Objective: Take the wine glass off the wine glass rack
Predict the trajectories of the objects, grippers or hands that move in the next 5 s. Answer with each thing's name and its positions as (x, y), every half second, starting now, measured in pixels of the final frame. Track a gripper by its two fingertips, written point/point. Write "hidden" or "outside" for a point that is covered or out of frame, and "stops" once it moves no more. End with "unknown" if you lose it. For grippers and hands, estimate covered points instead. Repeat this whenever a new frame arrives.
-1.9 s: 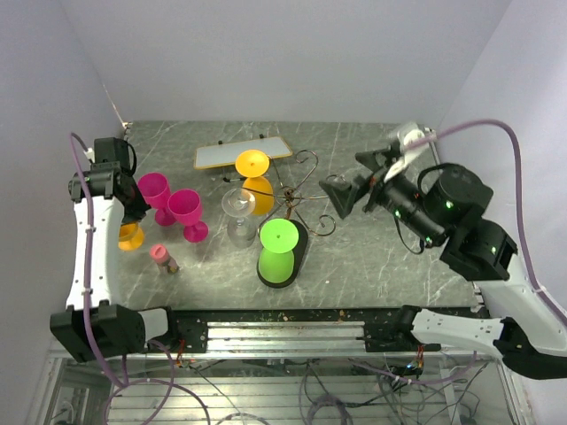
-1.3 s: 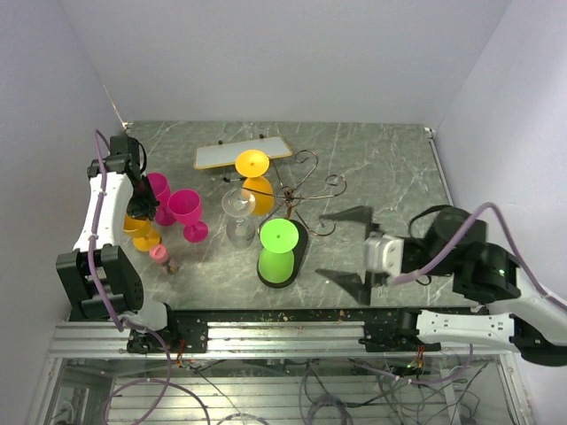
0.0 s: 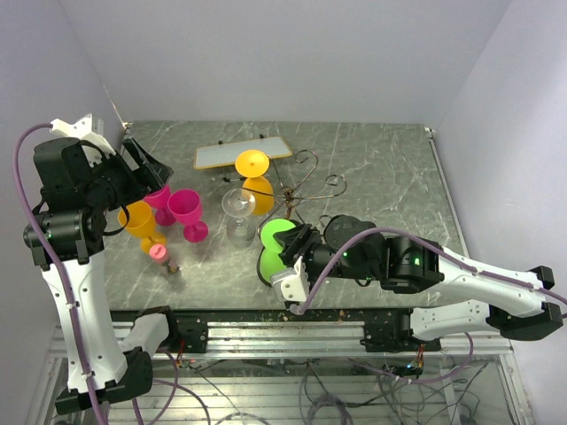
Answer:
green plastic wine glass: (278, 252) (280, 254) (281, 258) (279, 256) (281, 257) (281, 264) (268, 255) (287, 253) (276, 247) (260, 185) (239, 168)
robot's left gripper: (144, 182)/(170, 169) (151, 172)/(175, 160) (154, 161)/(177, 149) (156, 162)/(179, 151) (157, 163)/(179, 152) (157, 163)/(179, 153) (160, 166)/(183, 156) (164, 164)/(186, 155) (173, 156)/(192, 150) (185, 151)/(201, 156) (195, 159)/(202, 163)
robot's right gripper: (278, 253)/(273, 238) (279, 248)/(277, 240) (279, 242)/(278, 239) (279, 245)/(277, 237) (279, 245)/(278, 240) (277, 242)/(276, 241) (262, 234)/(261, 233) (278, 217)/(278, 215) (302, 222)/(303, 220) (322, 164)/(323, 164) (304, 151)/(305, 151)

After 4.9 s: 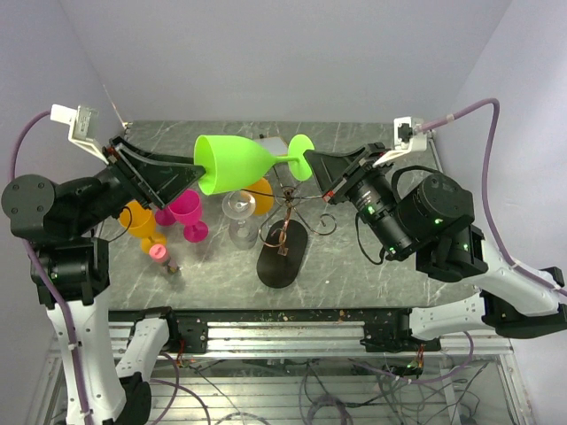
green plastic wine glass: (246, 163) (197, 198) (171, 229) (178, 240) (183, 243) stops
clear wine glass: (241, 220) (241, 220) (241, 220) (241, 220) (241, 220) (240, 220) (240, 221) (244, 231) (247, 244) (239, 236) (237, 225)
robot's left gripper: (194, 159)/(202, 166) (183, 174)/(183, 174) (149, 240)/(149, 240) (161, 252)/(161, 252) (164, 247)/(164, 247) (159, 251)/(168, 245) (142, 226)/(165, 213) (136, 217)/(160, 203) (135, 214)/(158, 200) stops
robot's right gripper: (308, 150)/(309, 150) (269, 159)/(290, 146) (265, 189)/(292, 154) (244, 240)/(251, 199) (242, 240)/(247, 203) (238, 239)/(238, 213) (231, 227)/(231, 209) (233, 216)/(233, 210) (240, 211)/(240, 209) (235, 210)/(235, 208) (230, 198)/(230, 196)

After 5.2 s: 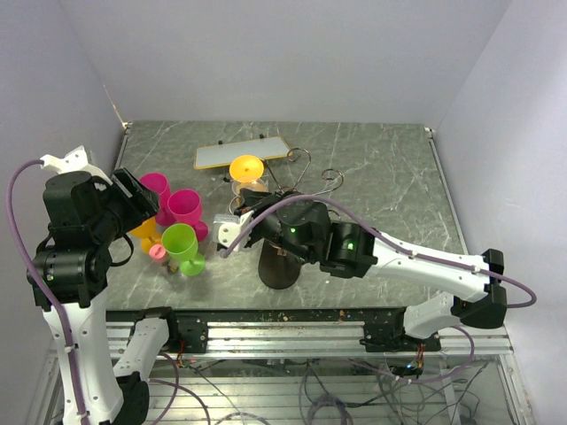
clear wine glass: (239, 220) (249, 222) (233, 199) (239, 171) (222, 180) (193, 170) (143, 152) (109, 148) (115, 186) (112, 196) (113, 200)
robot's left gripper: (133, 207)/(157, 194) (145, 200)/(172, 187) (142, 191)/(165, 187) (173, 181)/(184, 184) (190, 184)/(193, 184) (159, 160)/(159, 160) (119, 140)/(119, 140) (97, 157)/(97, 157) (111, 194)/(111, 194) (109, 205)/(109, 205) (109, 211)/(112, 209)
robot's right gripper: (240, 192)/(240, 191) (246, 203)/(247, 201) (303, 153)/(304, 153) (293, 147)/(295, 147) (278, 146)/(280, 146) (256, 149)/(300, 128) (278, 149)/(325, 129) (256, 175)/(294, 140) (247, 186)/(280, 146) (243, 191)/(273, 150) (235, 199)/(261, 154)

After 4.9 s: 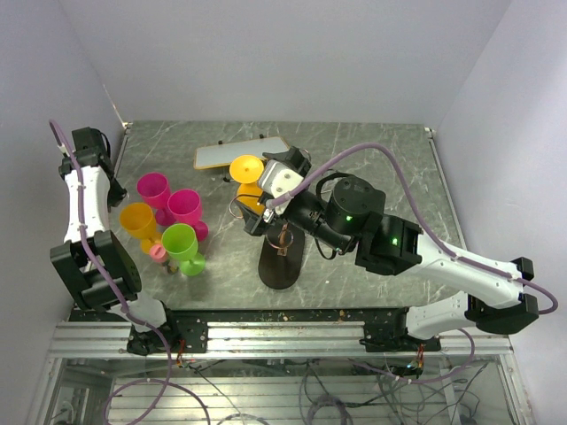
orange plastic wine glass: (251, 188) (251, 188) (251, 188) (251, 188) (251, 188) (251, 188) (248, 186) (242, 181) (240, 177) (236, 188) (231, 198)
robot's left gripper: (110, 210)/(112, 209) (90, 206)/(109, 195) (77, 191)/(104, 172) (164, 159)/(180, 146) (236, 170)/(252, 161) (232, 171)/(244, 164) (239, 166)/(240, 165) (240, 165)/(240, 165) (244, 154)/(244, 154) (252, 158)/(252, 158) (242, 172)/(242, 172)
robot's right gripper: (235, 198)/(262, 154) (239, 206)/(260, 160) (234, 189)/(251, 146) (254, 175)/(271, 135) (276, 168)/(301, 127) (286, 168)/(313, 127) (293, 167)/(322, 126) (297, 166)/(328, 126) (305, 165)/(338, 124) (307, 165)/(340, 124) (309, 169)/(342, 129)

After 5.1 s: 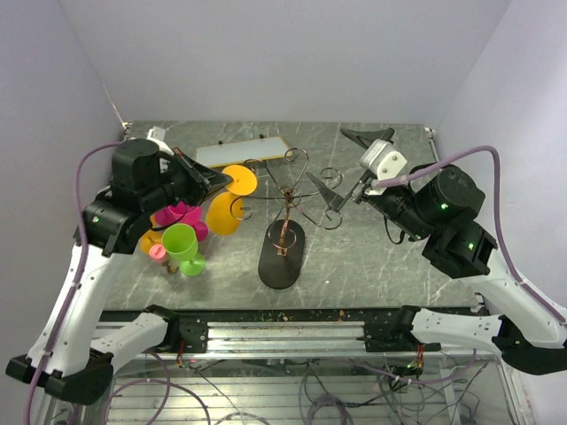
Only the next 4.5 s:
orange plastic wine glass: (229, 201) (226, 186) (225, 164) (233, 146) (330, 104) (399, 116) (387, 220) (379, 251) stops
robot's left gripper: (229, 178)/(229, 178) (146, 144)/(146, 144) (191, 130)/(191, 130) (177, 153)/(177, 153) (198, 156)/(177, 154) (172, 167)/(165, 160) (179, 165)/(180, 154) (169, 169)/(172, 159) (141, 172)/(152, 162) (96, 168)/(119, 160)
robot's right gripper: (307, 169)/(340, 129) (291, 152)/(316, 133) (278, 163)/(276, 149) (297, 180)/(274, 160) (317, 168)/(316, 167) (401, 136)/(401, 137) (375, 233)/(376, 233) (367, 242)/(375, 243) (377, 190)/(414, 195) (444, 177)/(483, 169)

